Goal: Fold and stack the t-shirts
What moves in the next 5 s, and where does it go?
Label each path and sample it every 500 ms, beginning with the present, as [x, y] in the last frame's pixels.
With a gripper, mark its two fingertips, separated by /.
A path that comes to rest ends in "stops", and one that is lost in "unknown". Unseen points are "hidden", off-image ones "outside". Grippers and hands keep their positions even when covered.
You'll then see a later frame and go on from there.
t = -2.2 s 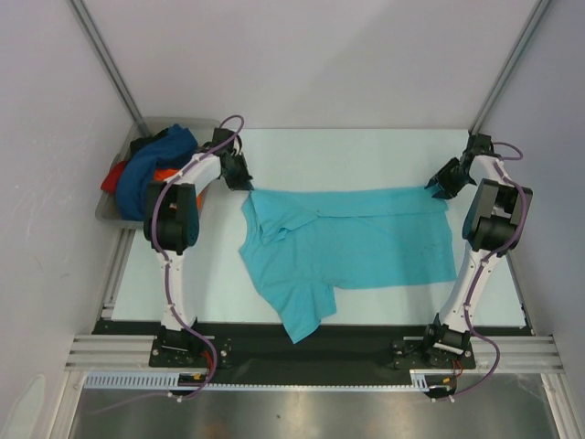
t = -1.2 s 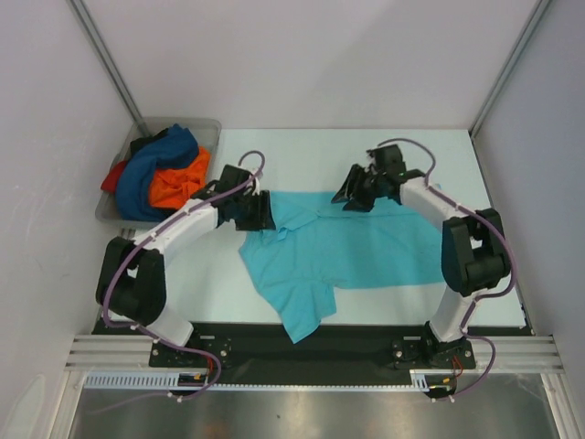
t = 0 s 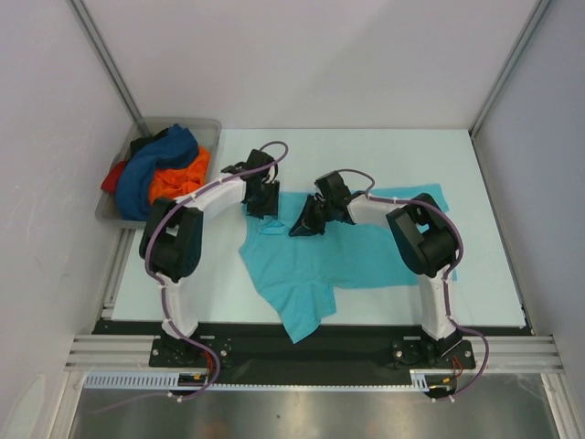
robot's left gripper: [264, 217]/[276, 218] [262, 208]/[276, 208] [253, 227]/[273, 227] [260, 228]/[277, 224] [255, 216]/[269, 212] [249, 219]/[264, 214] [248, 219]/[262, 213] [247, 221]/[266, 213] [249, 222]/[267, 215] stops
robot's right gripper: [290, 234]/[291, 234] [292, 231]/[293, 231] [289, 208]/[292, 211] [295, 204]/[303, 211] [296, 223]/[299, 226] [296, 218]/[301, 223] [297, 217]/[298, 218] [301, 218]/[301, 218] [301, 219]/[304, 221] [301, 221]/[302, 222] [304, 225]/[304, 225]

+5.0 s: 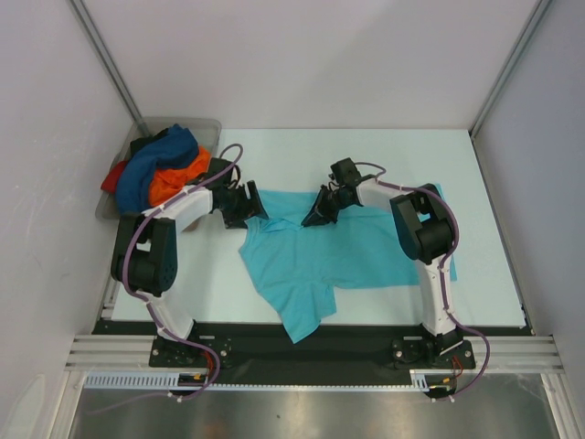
robot's left gripper: [247, 226]/[267, 217] [248, 228]/[268, 219] [252, 229]/[267, 222] [258, 229]/[268, 224] [259, 225]/[269, 222] [264, 226]/[273, 223] [261, 233]/[271, 229] [266, 231]/[266, 231] [264, 229]/[264, 229] [261, 224]/[261, 224] [257, 221]/[257, 221]
robot's right gripper: [304, 224]/[304, 225] [303, 222]/[305, 224] [305, 224]/[306, 225] [308, 225]/[308, 225] [308, 226]/[308, 226] [309, 226]/[309, 227] [310, 228]/[310, 228] [312, 231]/[313, 232] [316, 232]/[316, 232] [315, 224]/[315, 224] [305, 214]/[311, 219]

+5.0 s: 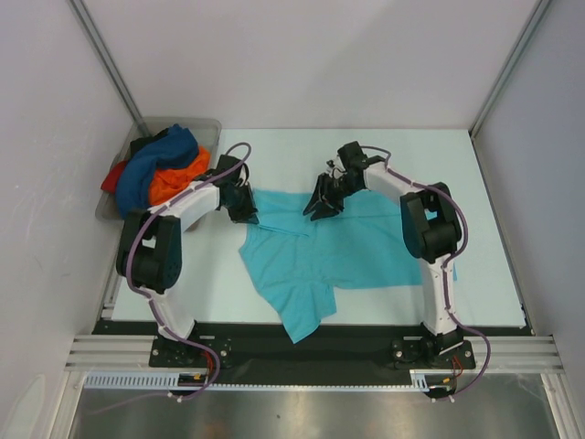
robot's left gripper: [257, 221]/[257, 221] [259, 229]/[259, 229] [259, 231]/[259, 231] [259, 231]/[259, 231] [260, 239]/[260, 239] [270, 246]/[270, 246] [252, 242]/[269, 237] [256, 192]/[265, 189] [258, 197]/[264, 194] [250, 187]/[262, 182] [274, 211]/[292, 213]
robot's right gripper: [305, 214]/[311, 219] [307, 226]/[315, 232] [306, 230]/[312, 235] [308, 233]/[308, 233] [313, 238]/[313, 238] [315, 228]/[315, 228] [319, 228]/[327, 232] [372, 184]/[373, 185] [395, 192]/[396, 193] [413, 181]/[421, 190] [422, 200]/[442, 215]

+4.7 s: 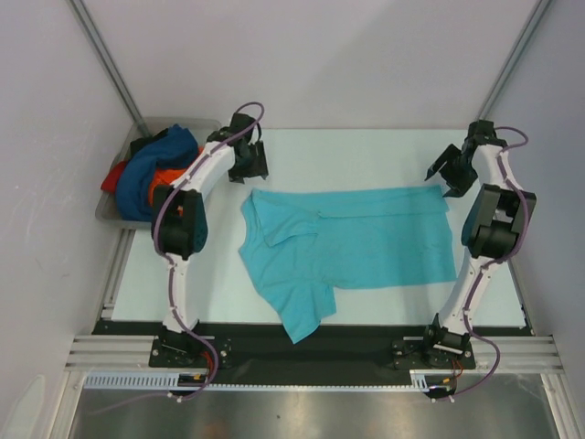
robot's left gripper: [245, 182]/[265, 178] [263, 267]/[276, 270] [270, 313]/[283, 313] [278, 327]/[290, 322] [283, 330]/[293, 327] [291, 326]/[291, 326] [304, 300]/[304, 300] [309, 288]/[309, 288] [302, 286]/[302, 286] [295, 287]/[295, 287] [288, 288]/[288, 288]
robot's right gripper: [428, 180]/[445, 195] [383, 230]/[404, 241] [384, 250]/[404, 262] [388, 247]/[408, 259] [392, 241]/[411, 254] [422, 247]/[438, 263] [446, 273]/[453, 285] [455, 278]/[461, 291] [454, 271]/[460, 283] [456, 267]/[460, 274] [460, 277]/[460, 277]

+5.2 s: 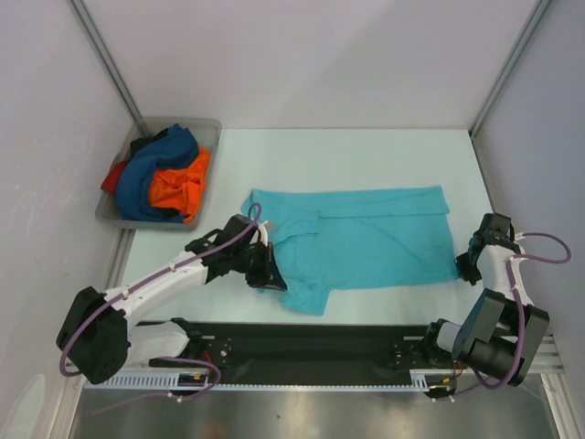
robot's left gripper: [285, 287]/[285, 287] [281, 292]/[281, 292] [285, 288]/[285, 288] [283, 285]/[283, 285] [283, 283]/[283, 283] [280, 272]/[280, 272] [285, 273]/[285, 273] [285, 272]/[285, 272] [283, 270]/[283, 270] [279, 277]/[279, 277] [272, 290]/[272, 290]
robot's right gripper: [462, 276]/[462, 276] [458, 269]/[467, 283] [445, 270]/[453, 284] [408, 239]/[419, 252] [401, 205]/[416, 219] [422, 201]/[434, 217] [405, 201]/[412, 218] [401, 207]/[406, 220] [402, 208]/[405, 216] [426, 224]/[426, 224] [445, 256]/[445, 256]

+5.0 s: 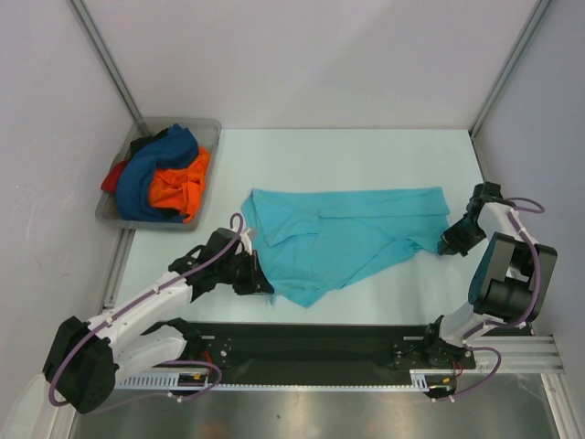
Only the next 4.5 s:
turquoise t-shirt: [335, 239] [341, 241] [341, 242] [343, 231] [343, 226] [343, 223] stops
robot's left gripper: [272, 290]/[272, 290] [268, 300]/[268, 300] [263, 305]/[263, 305] [279, 250]/[279, 250] [266, 227]/[266, 227] [272, 206]/[272, 206] [276, 198]/[276, 198] [267, 198]/[271, 196] [240, 231]/[253, 226] [249, 253]/[263, 244]
robot's right gripper: [441, 253]/[441, 253] [460, 264]/[460, 264] [459, 269]/[459, 269] [451, 237]/[451, 237] [447, 234]/[447, 234] [449, 228]/[449, 228] [451, 226]/[451, 226] [449, 216]/[456, 223] [446, 225]/[458, 241] [445, 222]/[454, 239]

